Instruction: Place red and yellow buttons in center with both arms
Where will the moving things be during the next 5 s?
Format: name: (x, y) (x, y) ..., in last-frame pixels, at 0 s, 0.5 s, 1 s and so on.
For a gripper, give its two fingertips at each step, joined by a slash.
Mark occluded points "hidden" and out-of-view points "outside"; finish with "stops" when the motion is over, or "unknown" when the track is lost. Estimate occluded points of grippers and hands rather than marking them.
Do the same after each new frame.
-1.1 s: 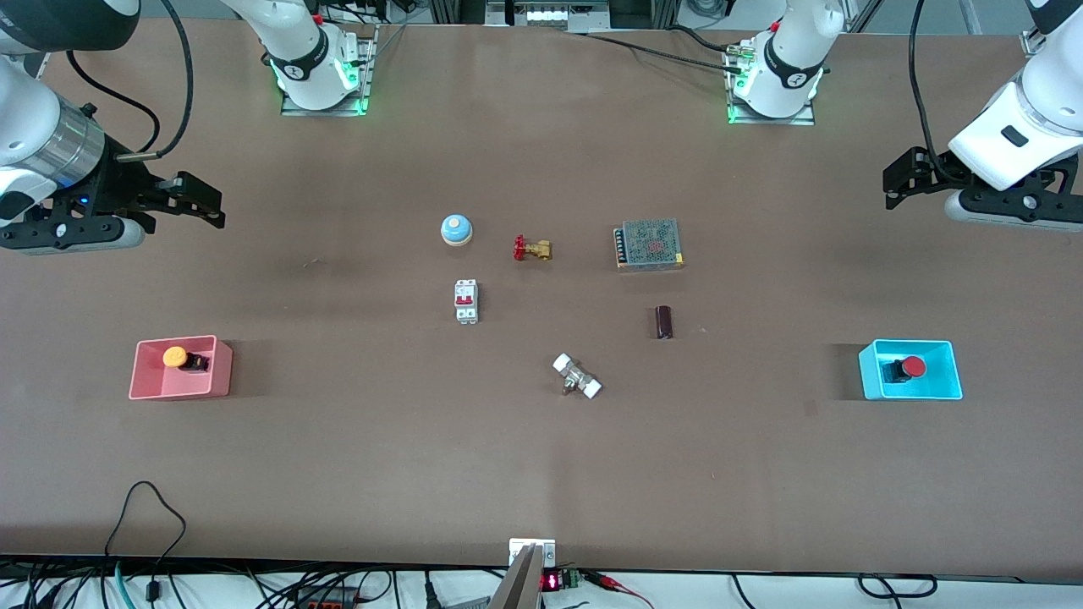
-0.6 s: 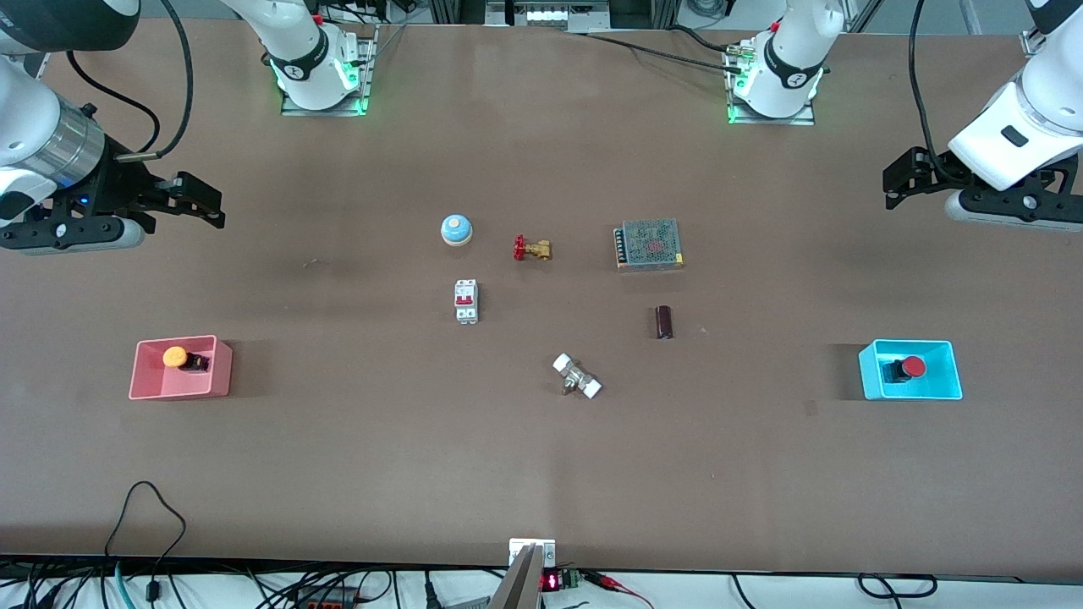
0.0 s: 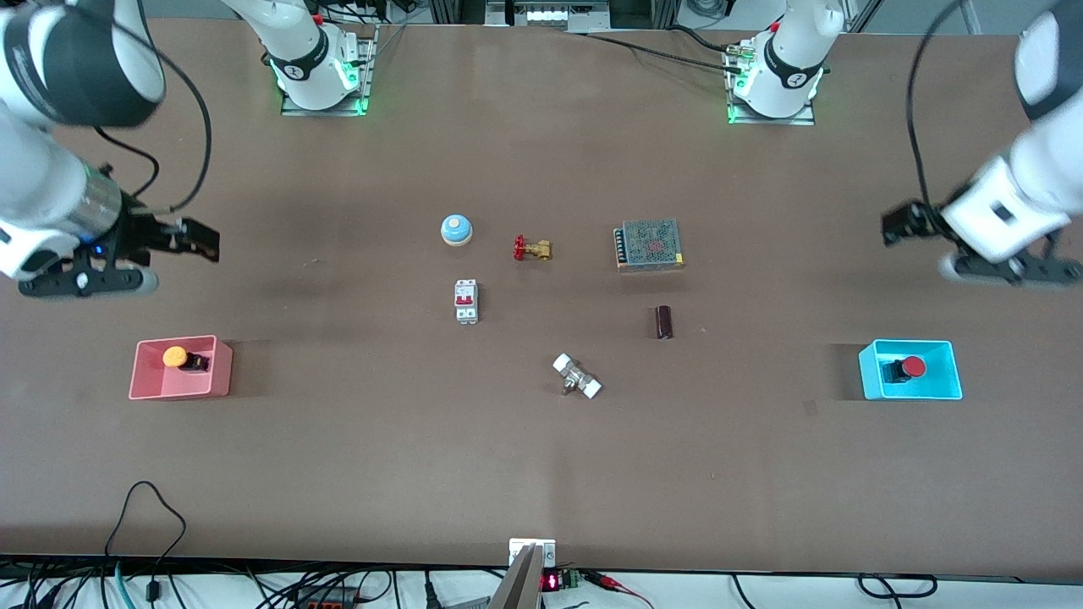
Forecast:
yellow push button: (184, 359) (184, 359) (184, 359) (184, 359) (184, 359) (184, 359) (184, 359) (184, 359) (178, 356) (212, 332) (286, 320)
red push button: (909, 369) (909, 369) (909, 369) (909, 369) (909, 369) (909, 369) hidden hidden hidden (733, 318) (733, 318)
robot's left gripper: (888, 240)/(955, 245) (943, 343)/(1001, 340) (911, 388)/(963, 392) (894, 378)/(942, 381) (892, 373)/(916, 375) (915, 376)/(934, 377) (863, 344)/(881, 346) (740, 324)/(757, 326) (716, 324)/(749, 326) (733, 317)/(780, 319) (790, 298)/(849, 298)
robot's right gripper: (149, 260)/(213, 256) (122, 322)/(181, 321) (122, 362)/(178, 358) (135, 372)/(188, 367) (144, 371)/(195, 366) (149, 368)/(198, 363) (157, 367)/(203, 361) (171, 367)/(195, 363) (176, 369)/(195, 365) (172, 346)/(193, 341) (329, 318)/(349, 316)

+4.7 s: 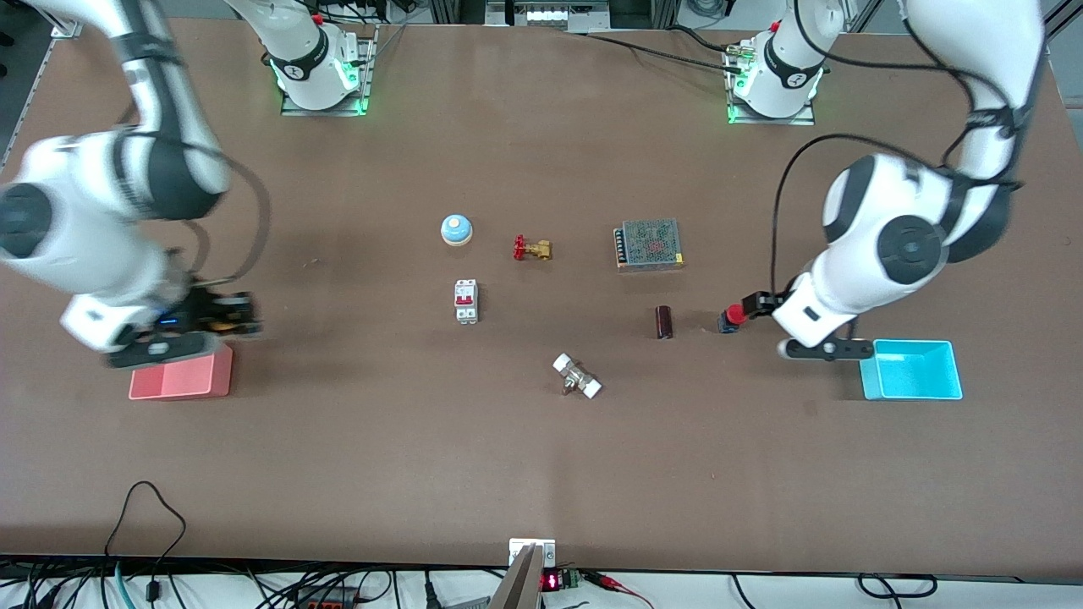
yellow push button: (237, 318) (317, 321) (383, 323) (384, 325) stops
robot's left gripper: (752, 313)/(803, 314) (819, 284)/(883, 286) (881, 257)/(949, 264) (902, 228)/(971, 239) stops
robot's right gripper: (226, 331)/(247, 327) (359, 323)/(378, 320) (371, 332)/(389, 330) (372, 333)/(391, 331) (374, 335)/(393, 333) (371, 336)/(397, 333) (356, 344)/(402, 339) (266, 306)/(325, 304) (130, 238)/(196, 245) (125, 230)/(192, 234) (128, 233)/(196, 234)

